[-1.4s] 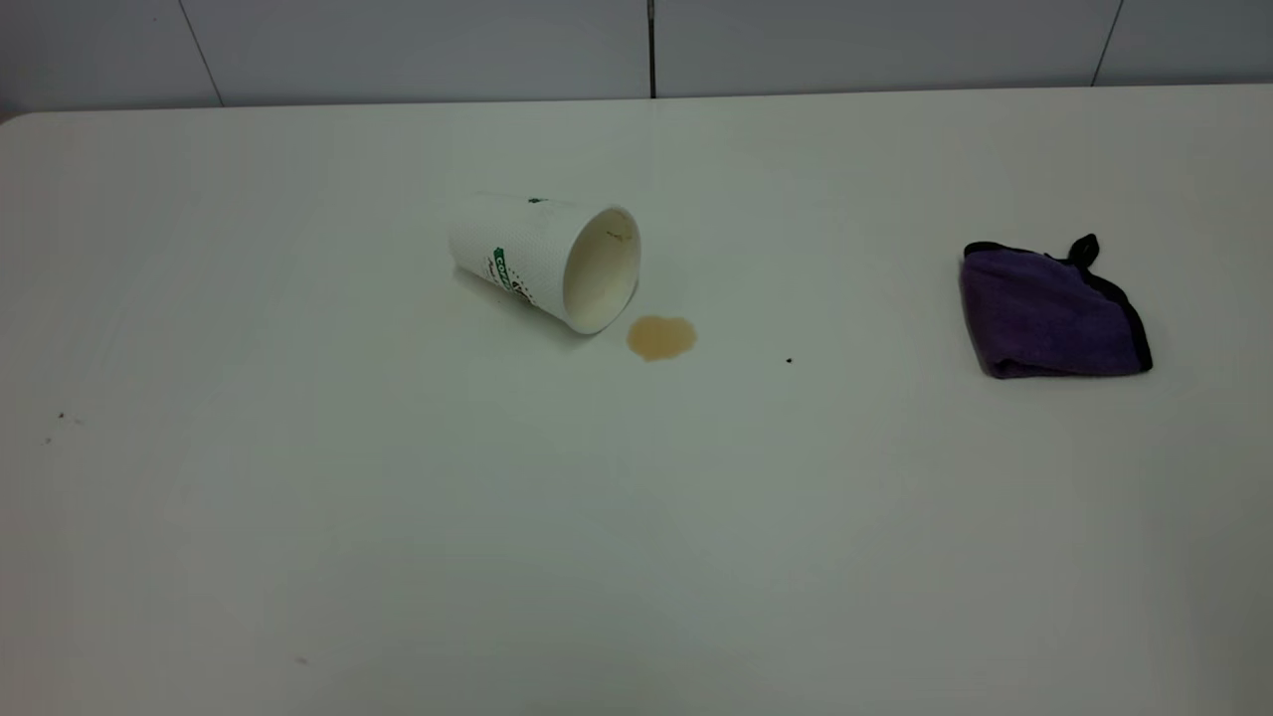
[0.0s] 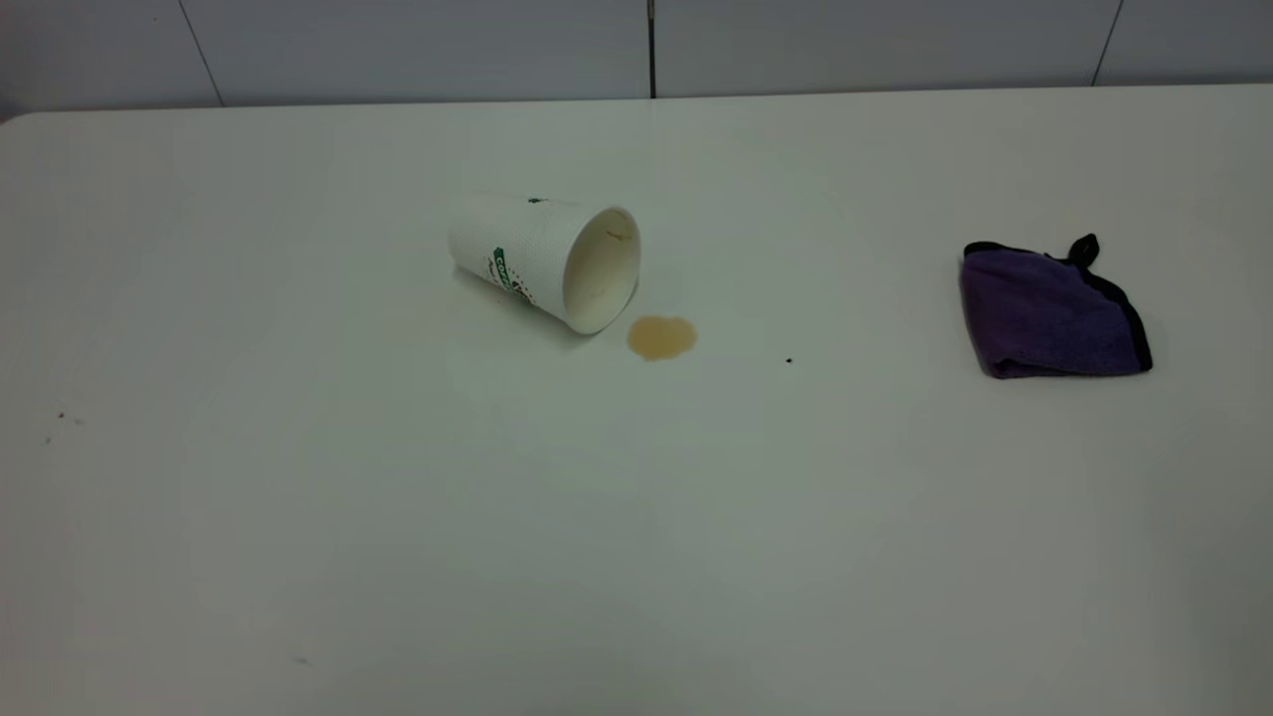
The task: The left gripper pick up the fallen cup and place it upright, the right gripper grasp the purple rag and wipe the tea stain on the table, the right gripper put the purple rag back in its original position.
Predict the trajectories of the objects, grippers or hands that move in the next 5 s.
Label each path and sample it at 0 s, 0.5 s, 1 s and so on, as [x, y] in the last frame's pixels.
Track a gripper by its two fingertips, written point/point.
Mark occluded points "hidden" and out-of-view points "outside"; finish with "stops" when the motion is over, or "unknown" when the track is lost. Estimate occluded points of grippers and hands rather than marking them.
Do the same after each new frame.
robot's left gripper: outside outside outside outside outside outside [173, 233]/[266, 273] [460, 148]/[535, 211] [577, 163]/[636, 220] [575, 167]/[629, 223] [529, 181]/[581, 233]

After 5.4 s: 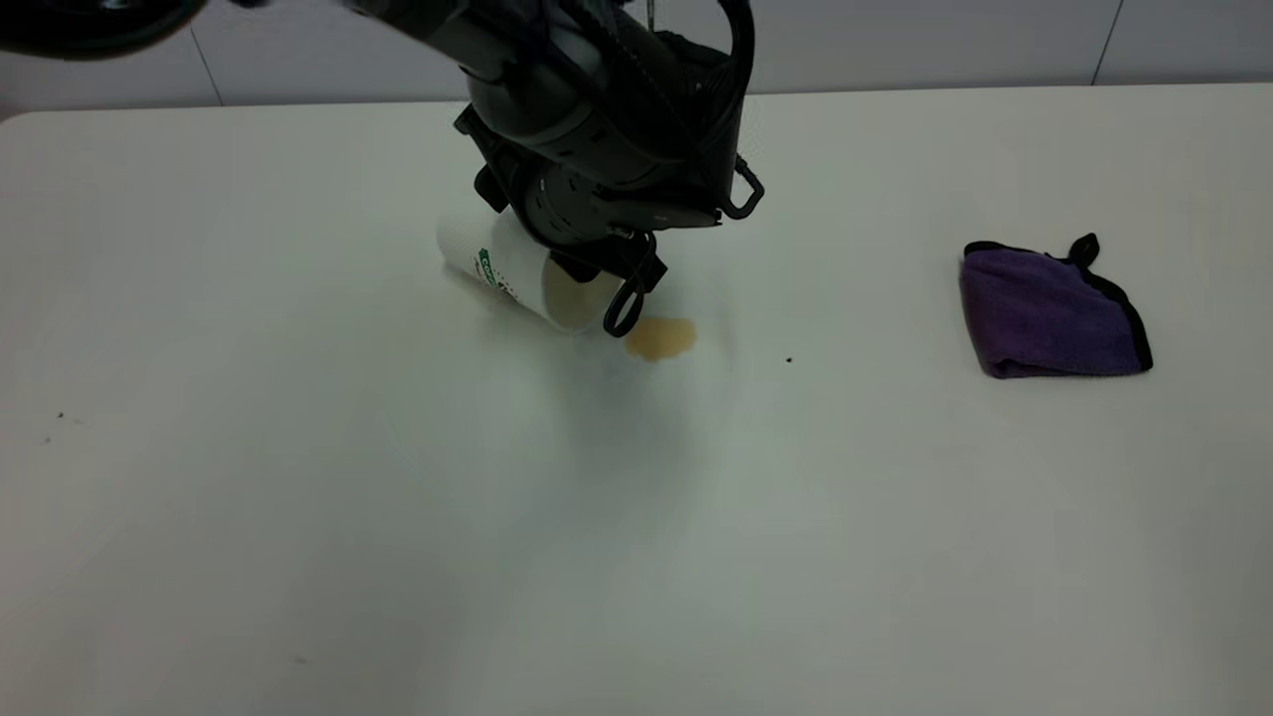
white paper cup: [529, 264] [485, 247] [424, 217] [362, 187] [371, 224] [389, 257] stops
robot's left gripper: [501, 194]/[552, 241] [452, 193]/[452, 193] [349, 113]/[349, 113] [298, 156]/[298, 156] [333, 202]/[333, 202] [349, 246]/[350, 246] [337, 239]/[372, 245] [300, 166]/[364, 174] outside outside outside

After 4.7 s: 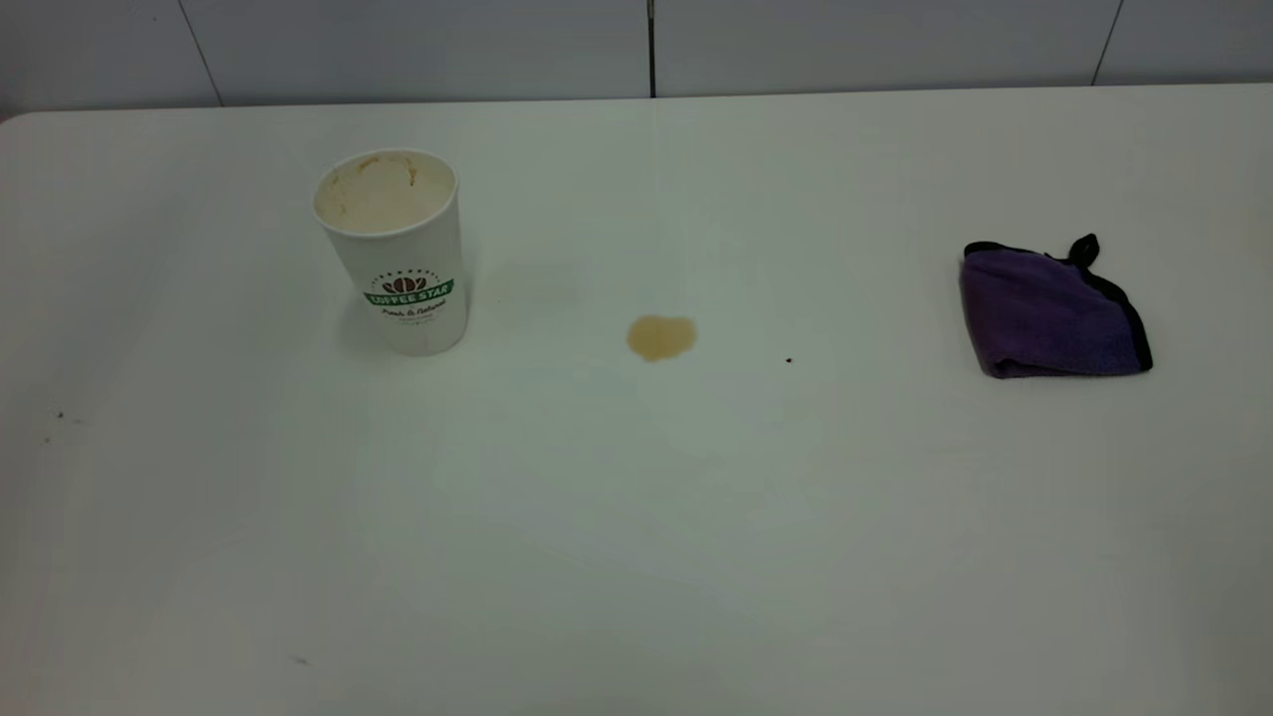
robot's right gripper: outside outside outside outside outside outside outside outside [1173, 133]/[1268, 124] [1010, 189]/[1086, 177] [993, 263]/[1061, 245]

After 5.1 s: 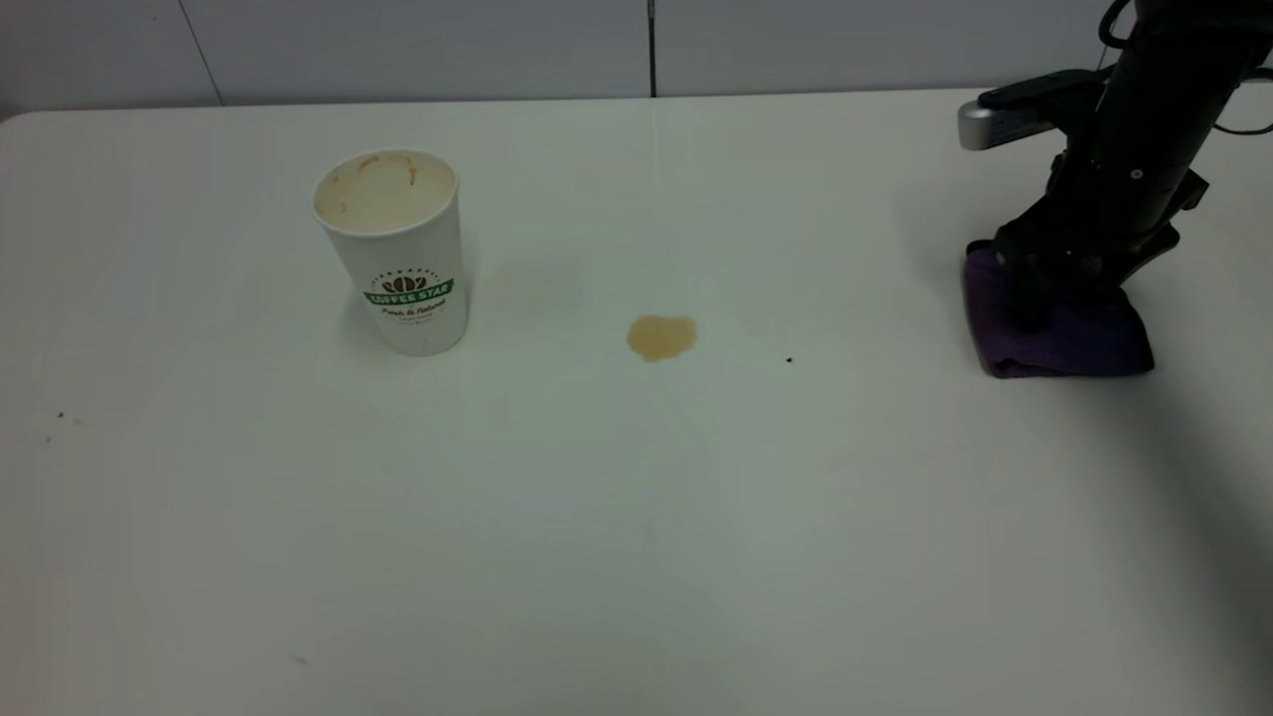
purple rag: [1050, 314] [926, 316] [802, 318] [696, 367] [637, 419] [764, 322] [983, 293] [985, 304] stops
robot's right gripper: [1003, 277]/[1069, 257] [1001, 294]/[1010, 291] [795, 282]/[801, 280] [621, 289]/[627, 286] [563, 399]/[568, 395] [725, 293]/[731, 289] [961, 263]/[968, 260] [921, 268]/[963, 260] outside outside outside

